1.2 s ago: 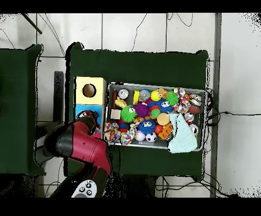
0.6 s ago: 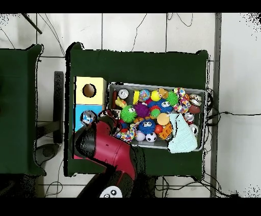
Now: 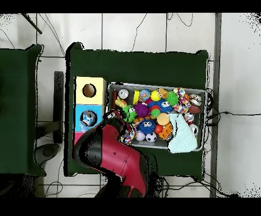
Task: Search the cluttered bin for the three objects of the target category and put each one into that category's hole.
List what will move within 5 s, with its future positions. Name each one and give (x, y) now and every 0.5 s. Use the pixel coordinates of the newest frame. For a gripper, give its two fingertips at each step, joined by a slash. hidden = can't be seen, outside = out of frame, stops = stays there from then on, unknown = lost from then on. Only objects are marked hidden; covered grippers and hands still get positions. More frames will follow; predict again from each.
gripper: (127, 114)/(127, 114) (123, 111)/(123, 111) (115, 110)/(115, 110) (107, 111)/(107, 111) (106, 111)/(106, 111) (100, 105)/(100, 105) (99, 100)/(99, 100) (104, 98)/(104, 98) (104, 98)/(104, 98) (98, 100)/(98, 100) (98, 101)/(98, 101)

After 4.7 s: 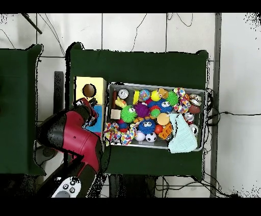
gripper: (97, 101)/(97, 101) (98, 102)/(98, 102) (97, 104)/(97, 104) (95, 104)/(95, 104) (91, 104)/(91, 104) (91, 105)/(91, 105) (90, 110)/(90, 110) (90, 114)/(90, 114) (91, 114)/(91, 114) (94, 114)/(94, 114) (102, 113)/(102, 113)

